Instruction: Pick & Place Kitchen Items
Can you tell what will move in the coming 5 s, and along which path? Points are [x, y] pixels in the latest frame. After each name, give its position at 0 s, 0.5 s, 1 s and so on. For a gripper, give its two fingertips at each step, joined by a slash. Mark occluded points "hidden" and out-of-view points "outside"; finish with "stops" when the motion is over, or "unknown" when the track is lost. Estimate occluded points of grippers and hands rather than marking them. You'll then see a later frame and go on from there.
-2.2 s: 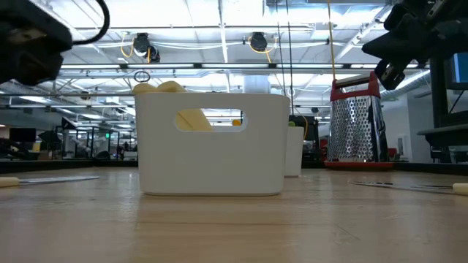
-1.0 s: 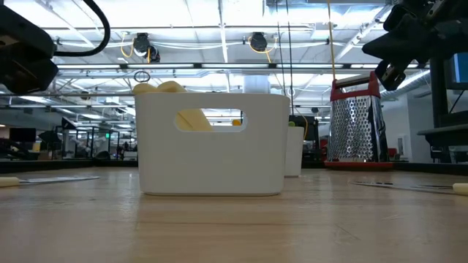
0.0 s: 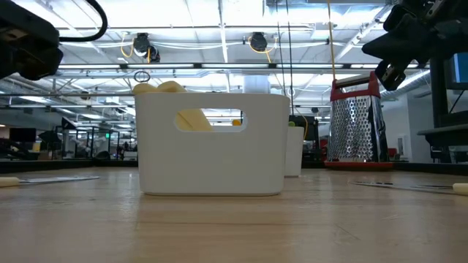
wooden-handled knife: [35, 180] [35, 180] [35, 180] [35, 180] [35, 180] [35, 180] [42, 156] [67, 93] [116, 36] [160, 47] [183, 69]
robot's left gripper: outside outside outside outside outside outside outside outside/[1, 66] [83, 18]/[90, 10] [146, 21]/[154, 14] [183, 40]/[192, 35]
robot's right gripper: [363, 65]/[363, 65] [363, 65]/[363, 65] [363, 65]/[363, 65] [363, 65]/[363, 65] [363, 65]/[363, 65] [363, 65]/[363, 65] [363, 65]/[363, 65] [363, 65]/[363, 65] [363, 66]/[363, 66] [364, 68]/[364, 68] [366, 75]/[366, 75]

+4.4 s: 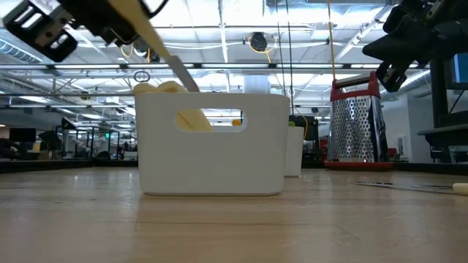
wooden-handled knife: [155, 42] [179, 65] [202, 88] [221, 117] [210, 123] [206, 125] stops
robot's left gripper: [132, 22]/[139, 15] [180, 28]/[189, 22] [197, 83]/[205, 79] [186, 85]/[211, 71] [198, 69]/[220, 52] [147, 47]/[154, 40] [144, 38]/[144, 37] [130, 69]/[130, 68] [103, 81]/[103, 80] [92, 86]/[92, 86] [93, 87]/[93, 86]
robot's right gripper: [363, 67]/[363, 67] [366, 75]/[366, 75] [367, 76]/[367, 76] [367, 76]/[367, 76] [372, 73]/[372, 73] [376, 52]/[376, 52] [368, 45]/[368, 45] [361, 40]/[361, 40] [340, 46]/[340, 46] [338, 42]/[338, 42] [383, 37]/[383, 37]

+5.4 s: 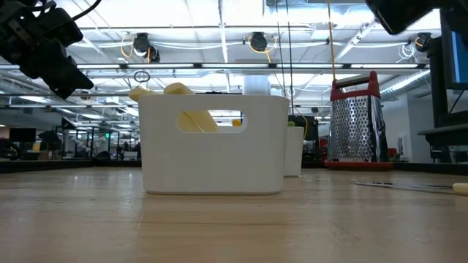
wooden-handled knife: [428, 188] [428, 188] [428, 188] [428, 188] [428, 188] [431, 188] [433, 189] [434, 189] [448, 189] stops

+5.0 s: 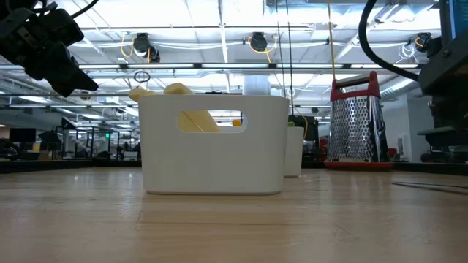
wooden-handled knife: [447, 188] [423, 156] [323, 51] [246, 9] [232, 26] [239, 53] [245, 61] [257, 73] [233, 105] [213, 122] [213, 123]
wooden-handled utensil: [188, 129] [188, 129] [188, 129] [188, 129] [188, 129] [188, 129] [188, 129] [188, 129] [182, 131] [179, 135] [181, 137]
robot's right gripper: outside outside [326, 31]/[335, 46] outside outside [233, 14]/[246, 22] [233, 43]/[245, 50] [246, 26]/[261, 35] [246, 67]/[263, 77] [235, 57]/[255, 73] [238, 61]/[239, 62]

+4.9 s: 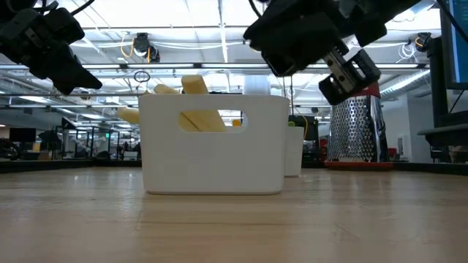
robot's left gripper: [102, 86]/[101, 85] [102, 85]/[102, 84] [105, 81]/[104, 80] [107, 82]/[107, 82] [108, 80]/[108, 79] [110, 64]/[109, 62] [111, 56]/[109, 54] [105, 47]/[103, 45] [93, 41]/[91, 39] [100, 62]/[98, 60] [101, 60]/[98, 59]
robot's right gripper: [239, 61]/[244, 68] [253, 49]/[253, 49] [294, 29]/[294, 29] [340, 29]/[340, 29] [355, 11]/[355, 11] outside [349, 30]/[349, 30] [369, 29]/[369, 29] [383, 35]/[383, 35] [383, 56]/[383, 56] [385, 71]/[385, 71]

